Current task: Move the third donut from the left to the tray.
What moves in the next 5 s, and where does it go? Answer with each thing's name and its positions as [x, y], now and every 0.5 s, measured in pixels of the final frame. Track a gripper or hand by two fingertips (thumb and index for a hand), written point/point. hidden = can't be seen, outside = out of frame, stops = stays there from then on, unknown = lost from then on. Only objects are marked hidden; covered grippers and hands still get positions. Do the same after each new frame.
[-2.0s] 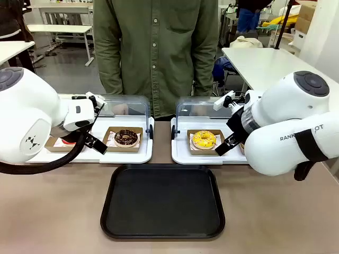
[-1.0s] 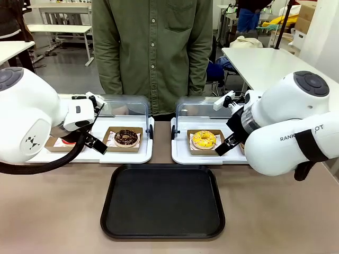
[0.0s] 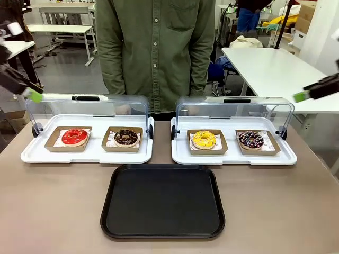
robot's left gripper: [44, 104]/[45, 96] outside/[7, 103] outside outside stops
robot's right gripper: [306, 92]/[297, 98] [331, 103]/[332, 110] outside outside stops

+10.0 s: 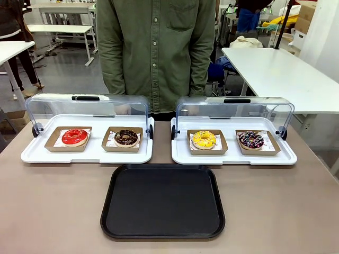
hand on the left: [130, 113]/[127, 119] [130, 113]/[127, 119] [130, 113]/[126, 119] [129, 112]/[125, 119] [124, 112]/[121, 119] [117, 113]/[113, 119] [115, 114]/[112, 120] [128, 113]/[124, 119] stops
hand on the right: [189, 113]/[192, 119] [189, 113]/[192, 119] [191, 102]/[189, 112] [204, 79]/[204, 91] [200, 88]/[204, 100] [197, 91]/[203, 102] [198, 91]/[203, 102] stops
robot's right gripper: outside outside outside outside outside outside outside [336, 101]/outside [290, 99]/[291, 111] [249, 114]/[248, 134] [234, 126]/[232, 148]

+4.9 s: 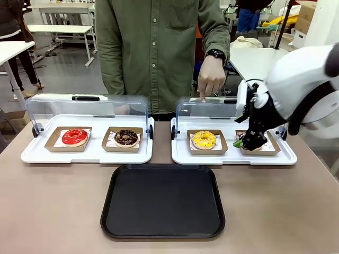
robot's right gripper: [235, 124]/[234, 146] [232, 126]/[229, 148] [232, 124]/[229, 147] [225, 128]/[223, 150] [227, 134]/[227, 156] [224, 135]/[225, 156] [220, 133]/[222, 154] [220, 134]/[222, 154] [222, 137]/[224, 157] [220, 143]/[221, 157] [220, 146]/[221, 156]

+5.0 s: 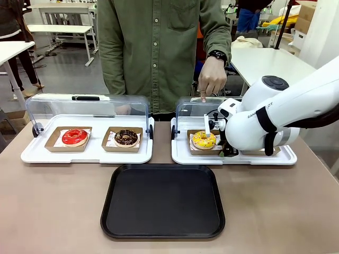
yellow donut in paper box: [207, 142] [206, 141] [206, 140] [207, 134] [202, 130] [186, 138] [173, 156] [158, 175] [150, 187] [152, 191] [154, 190]
hand on the right: [200, 91]/[204, 102] [195, 92]/[198, 102] [181, 96]/[184, 103] [183, 105]/[186, 111] [191, 113]/[194, 119] stops
robot's right gripper: [220, 146]/[221, 156] [221, 152]/[221, 152] [221, 152]/[221, 152] [223, 144]/[223, 145] [220, 148]/[220, 149] [205, 154]/[205, 155] [191, 172]/[191, 173] [179, 192]/[179, 193] [170, 206]/[170, 206] [172, 208]/[172, 208] [174, 199]/[175, 215]

